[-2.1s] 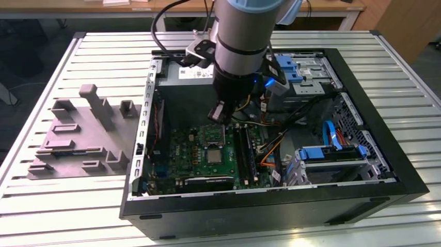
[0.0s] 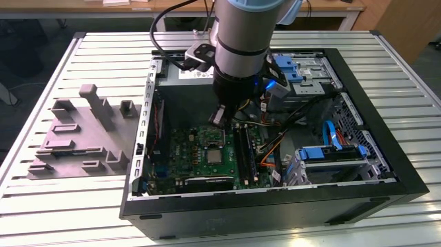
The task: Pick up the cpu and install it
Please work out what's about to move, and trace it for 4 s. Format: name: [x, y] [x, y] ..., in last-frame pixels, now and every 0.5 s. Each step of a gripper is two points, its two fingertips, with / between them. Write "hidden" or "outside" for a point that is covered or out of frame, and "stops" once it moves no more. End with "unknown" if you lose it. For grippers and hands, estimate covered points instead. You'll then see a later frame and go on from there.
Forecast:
metal CPU socket load plate: [214, 137] [214, 137] [214, 138] [214, 155] stops
gripper: [227, 130]/[227, 130] [227, 132]/[227, 132] [227, 133]/[227, 133] [227, 134]/[227, 134] [226, 141]/[226, 141] [226, 140]/[226, 140] [226, 140]/[226, 140] [226, 140]/[226, 140] [226, 136]/[226, 136]

